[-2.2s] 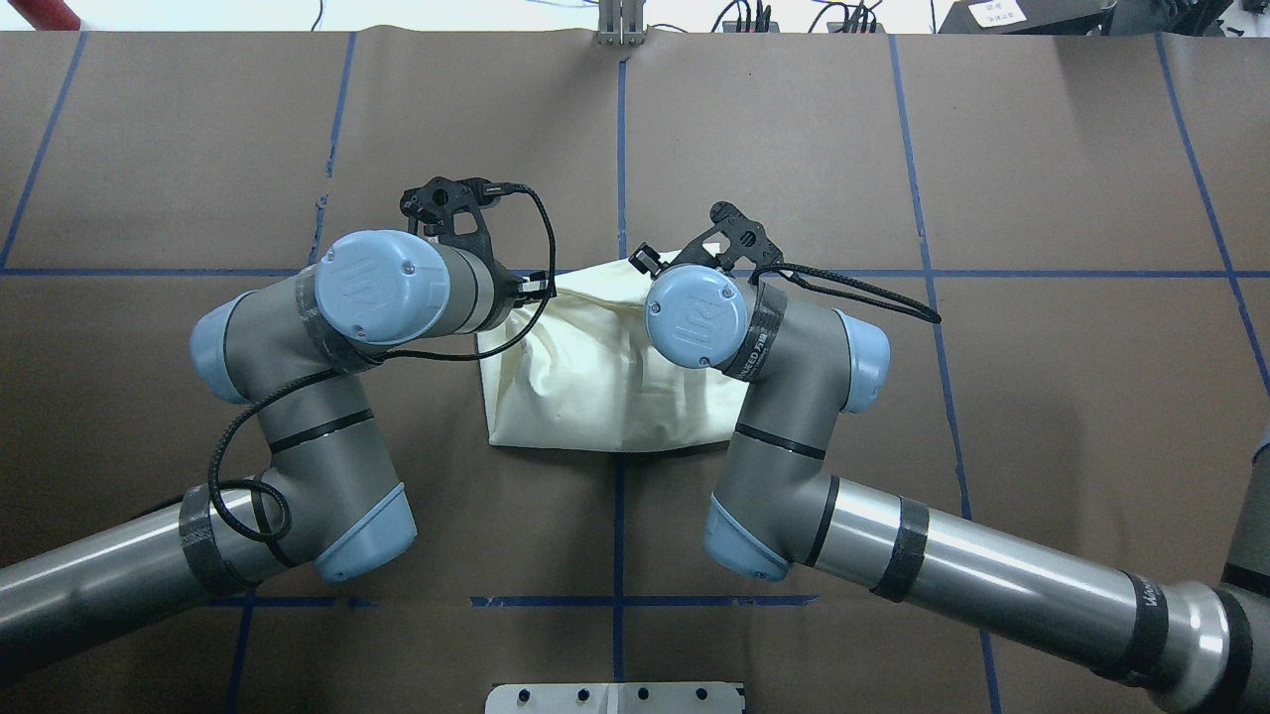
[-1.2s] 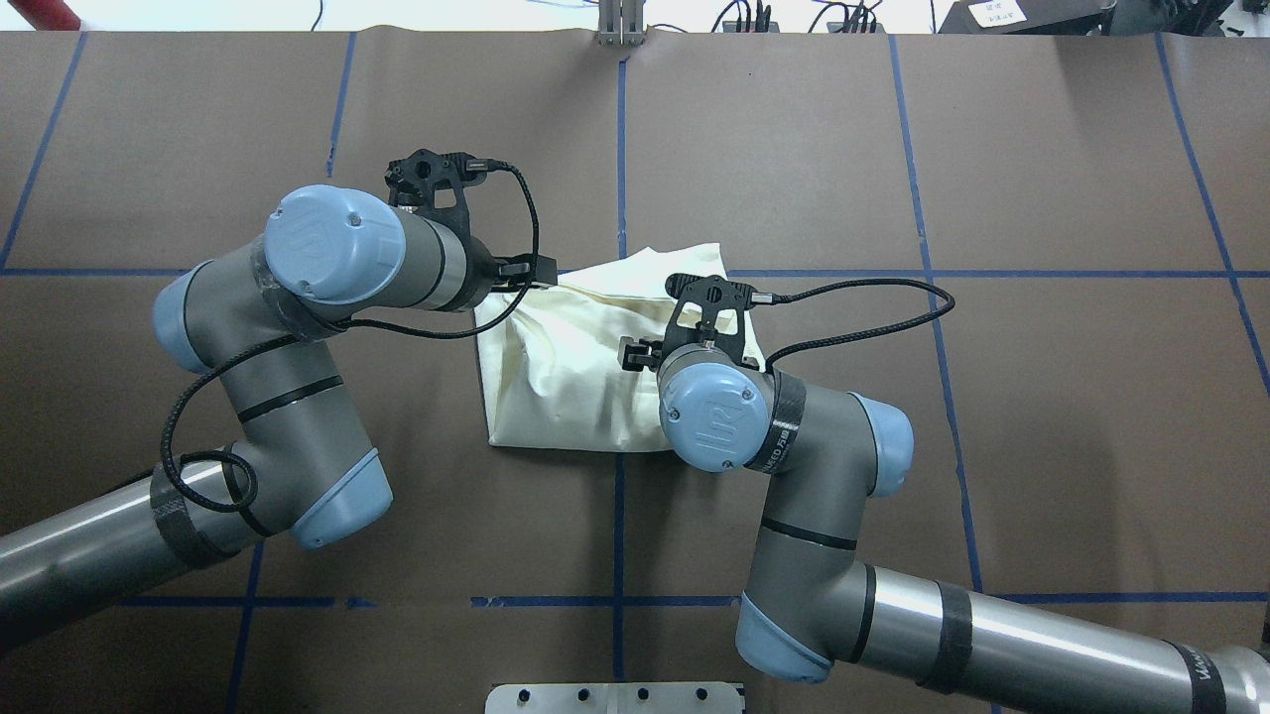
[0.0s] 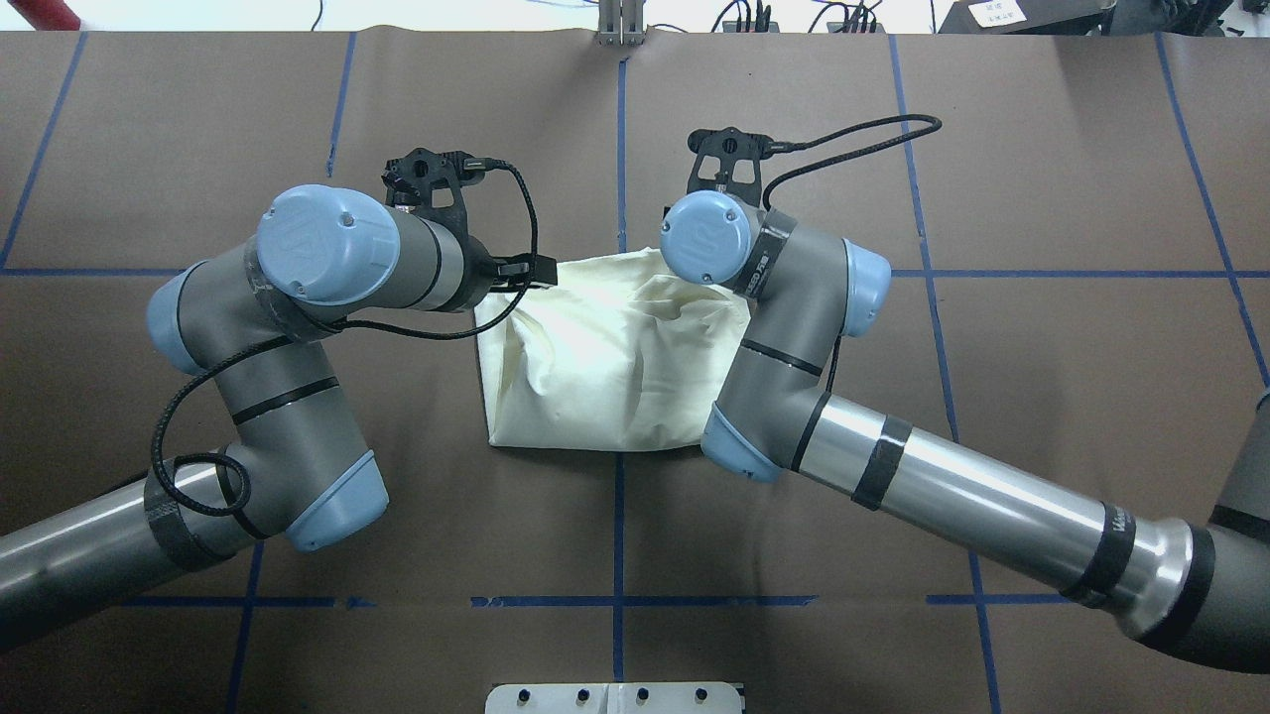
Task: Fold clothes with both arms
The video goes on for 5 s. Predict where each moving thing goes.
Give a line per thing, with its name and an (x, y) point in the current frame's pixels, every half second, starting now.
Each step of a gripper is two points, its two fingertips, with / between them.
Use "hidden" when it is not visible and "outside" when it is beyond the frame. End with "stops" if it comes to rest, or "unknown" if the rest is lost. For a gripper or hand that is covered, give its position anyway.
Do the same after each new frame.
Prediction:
robot's left gripper: (470, 286)/(543, 280) (476, 292)/(546, 287) (489, 335)/(552, 336) (525, 369)/(576, 382) (531, 358)/(569, 377) (517, 373)/(548, 391) (509, 389)/(534, 405) (534, 405)/(534, 406) (539, 409)/(539, 409) (535, 440)/(539, 441) (509, 433)/(549, 445)
robot's right gripper: (697, 217)/(764, 225) (674, 165)/(743, 180) (666, 162)/(736, 179) (675, 167)/(746, 184) (677, 168)/(748, 185) stops

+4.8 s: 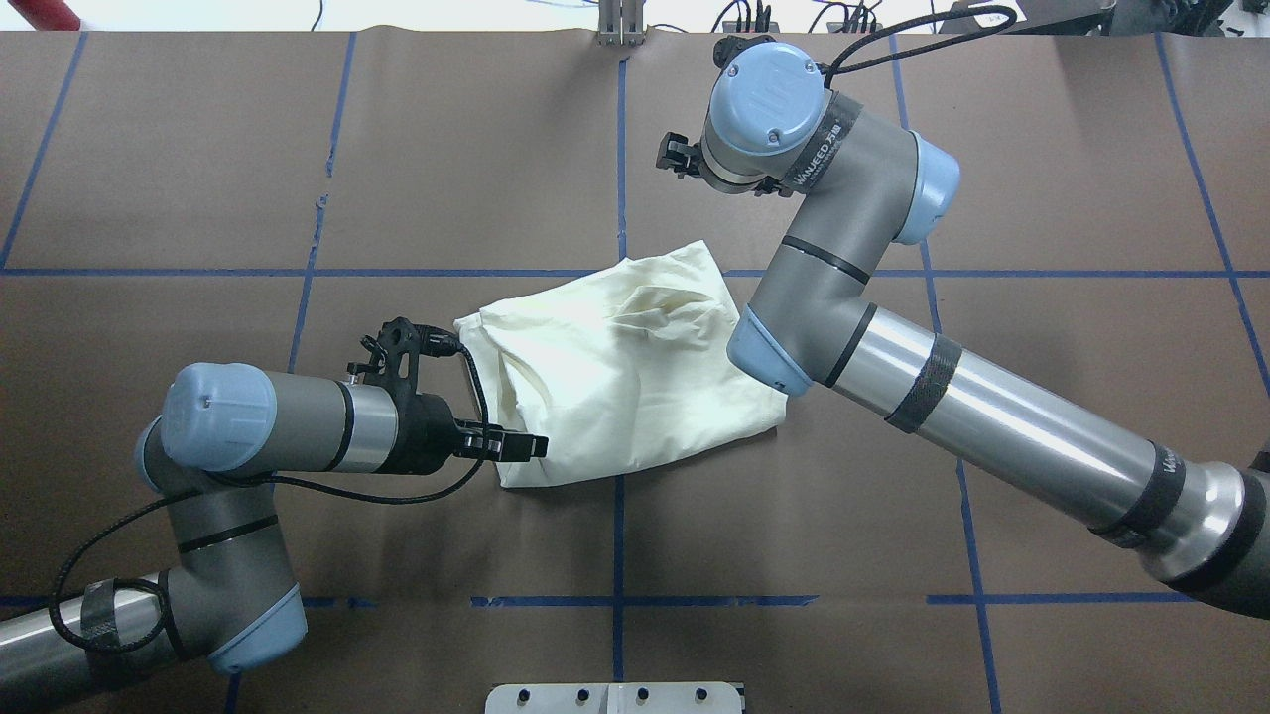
robot's left gripper: (520, 439)/(544, 445) (500, 423)/(553, 441) (508, 412)/(562, 428) (530, 429)/(571, 443) (550, 439)/(553, 440) (545, 441)/(555, 444) (494, 438)/(543, 450) (533, 423)/(588, 418) (555, 444)/(611, 429) (547, 453)/(602, 437) (542, 452)/(597, 436)

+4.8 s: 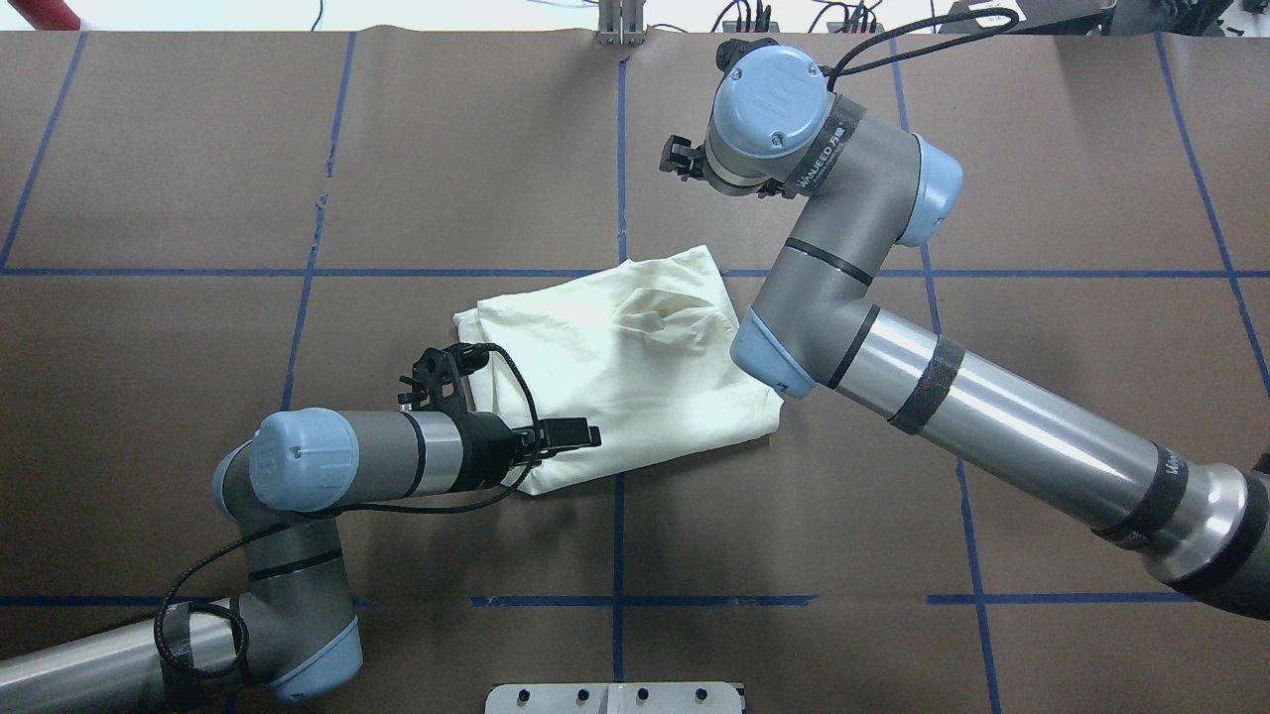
robot's left gripper: (543, 452)/(598, 436) (553, 445)/(609, 429) (542, 413)/(597, 393) (532, 418)/(586, 398) (527, 422)/(581, 402) (525, 400)/(582, 379) (461, 352)/(530, 343) (263, 270)/(337, 289) outside/(40, 219) outside outside
robot's right gripper: (688, 174)/(758, 190) (687, 174)/(758, 190) (689, 175)/(759, 190) (692, 177)/(762, 193) (692, 178)/(762, 193) (692, 180)/(763, 195) (767, 189)/(841, 198) (988, 200)/(1067, 190) outside outside outside

